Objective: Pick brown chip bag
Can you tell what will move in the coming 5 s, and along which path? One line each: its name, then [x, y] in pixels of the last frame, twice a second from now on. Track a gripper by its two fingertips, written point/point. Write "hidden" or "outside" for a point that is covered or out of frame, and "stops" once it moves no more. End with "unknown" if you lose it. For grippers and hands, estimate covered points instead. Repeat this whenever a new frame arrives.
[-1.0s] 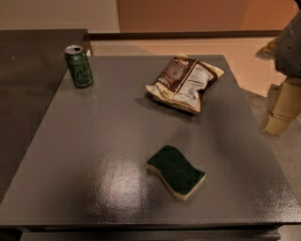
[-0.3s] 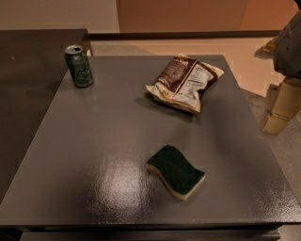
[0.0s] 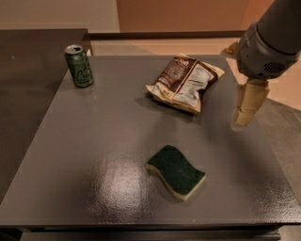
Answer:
robot gripper: [222, 54]/[238, 129] [218, 54]/[236, 127] [211, 51]/[235, 119] [203, 46]/[235, 108] [191, 47]/[228, 104] [178, 51]/[220, 104] [168, 56]/[212, 103] [161, 61]/[207, 103] [158, 65]/[206, 103] [163, 72]/[201, 97] [170, 74]/[193, 91]

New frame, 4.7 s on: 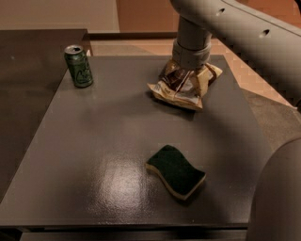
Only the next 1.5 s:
brown chip bag: [185, 83] [184, 80] [183, 73] [182, 64]
robot gripper: [165, 74]/[199, 96] [172, 74]/[190, 88] [174, 66]/[186, 78] [173, 54]/[185, 66]

